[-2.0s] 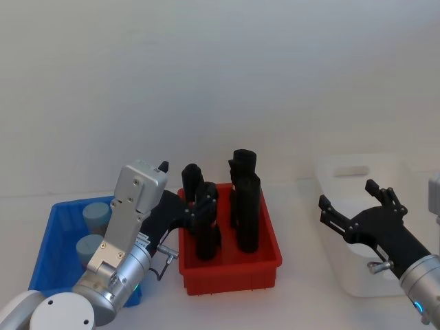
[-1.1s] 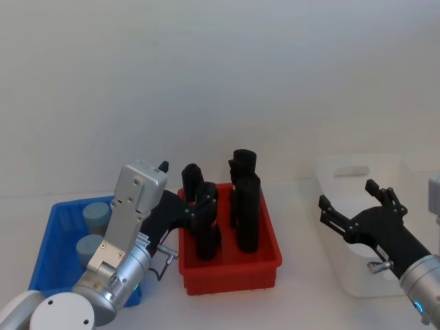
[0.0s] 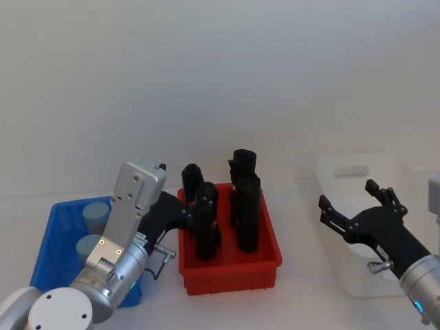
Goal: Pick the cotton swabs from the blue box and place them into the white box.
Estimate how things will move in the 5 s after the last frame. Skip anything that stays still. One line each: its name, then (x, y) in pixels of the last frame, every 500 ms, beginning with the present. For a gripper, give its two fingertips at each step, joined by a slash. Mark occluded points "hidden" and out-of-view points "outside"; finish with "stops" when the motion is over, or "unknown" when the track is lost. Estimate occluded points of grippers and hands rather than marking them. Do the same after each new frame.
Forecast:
cotton swab jar with blue lid: (93, 258) hidden (93, 258) (93, 258) (93, 258) (93, 258) (93, 258) (92, 258) (95, 249) (104, 225) (132, 200)
robot's left gripper: (161, 170)/(205, 190) (139, 184)/(181, 202) (107, 197)/(149, 210) (85, 210)/(126, 220) (76, 221)/(116, 228) (71, 227)/(110, 234) (66, 234)/(105, 239) (70, 240)/(103, 243) (78, 238)/(103, 240) (89, 206)/(115, 211) (122, 174)/(147, 187)

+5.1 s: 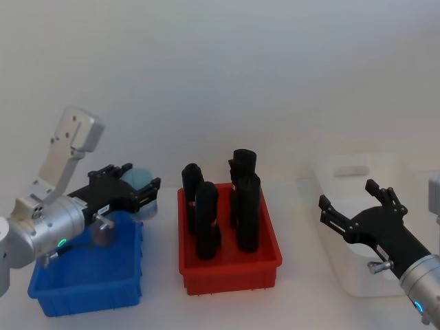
cotton swab jar with blue lid: (139, 195) (175, 187) (200, 192) (209, 197) (212, 198) stops
robot's left gripper: (130, 171)/(155, 184) (168, 161)/(191, 179) (197, 165)/(217, 185) (207, 168)/(226, 189) (210, 170)/(229, 190) stops
robot's right gripper: (322, 199)/(367, 183) (322, 199)/(367, 183) (322, 199)/(367, 183) (322, 199)/(367, 183) (310, 208)/(353, 189) (279, 233)/(315, 206) (239, 249)/(271, 218) (223, 241)/(254, 209) (217, 231)/(246, 199) (210, 225)/(238, 192) (203, 223)/(228, 191)

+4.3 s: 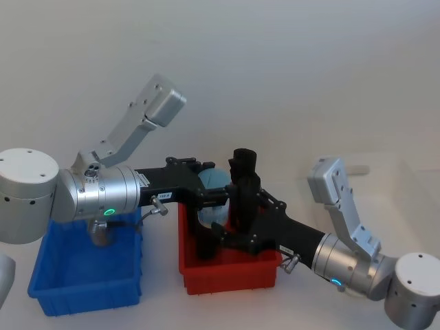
cotton swab jar with blue lid: (213, 199) (213, 199) (212, 199) (211, 198) (213, 196) (230, 190) (267, 181) (315, 171) (362, 168) (404, 183) (407, 223)
robot's right gripper: (212, 227)/(241, 194) (206, 223)/(232, 190) (201, 221)/(219, 195) (201, 218)/(216, 197) (203, 215)/(217, 194) (217, 209)/(233, 189) (257, 197)/(275, 180) (302, 185)/(324, 172) (346, 181)/(371, 172) (386, 194)/(413, 190) (396, 208)/(431, 205)

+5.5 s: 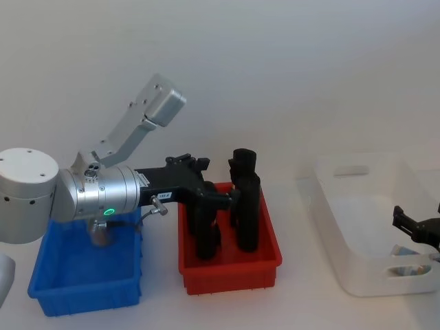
robot's left gripper: (206, 165)/(234, 196) (206, 165)/(234, 196) (205, 166)/(234, 196) (202, 165)/(233, 196) (195, 164)/(229, 193) (185, 163)/(223, 190) (170, 166)/(213, 188) (165, 167)/(209, 188) stops
robot's right gripper: (397, 210)/outside (396, 199)/outside (394, 193)/(439, 186) (339, 198)/(383, 184) (322, 199)/(366, 183) (322, 199)/(367, 183) (322, 199)/(367, 183) (322, 199)/(367, 183) (321, 199)/(366, 183) (311, 201)/(353, 184) (294, 201)/(333, 183)

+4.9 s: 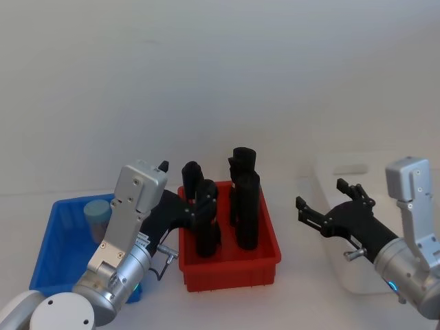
black roll of bags: (247, 210) (247, 210) (247, 210) (247, 210) (247, 210) (247, 210) (247, 210) (249, 206) (260, 183) (271, 160) (302, 149)
robot's right gripper: (298, 201)/(337, 183) (280, 201)/(315, 182) (263, 203)/(295, 183) (249, 206)/(278, 186) (243, 205)/(271, 186) (235, 200)/(262, 180) (232, 195)/(253, 180) (237, 189)/(250, 179) (241, 163)/(256, 154) (255, 137)/(272, 129) (291, 123)/(311, 118)

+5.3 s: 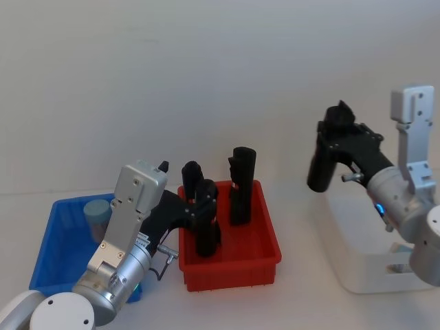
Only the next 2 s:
black roll of bags: (330, 148) (373, 164) (381, 183) (368, 211) (367, 212)
robot's right gripper: (325, 125)/(346, 121) (366, 140)/(388, 137) (372, 159)/(394, 156) (359, 166)/(398, 160) (358, 164)/(399, 158)

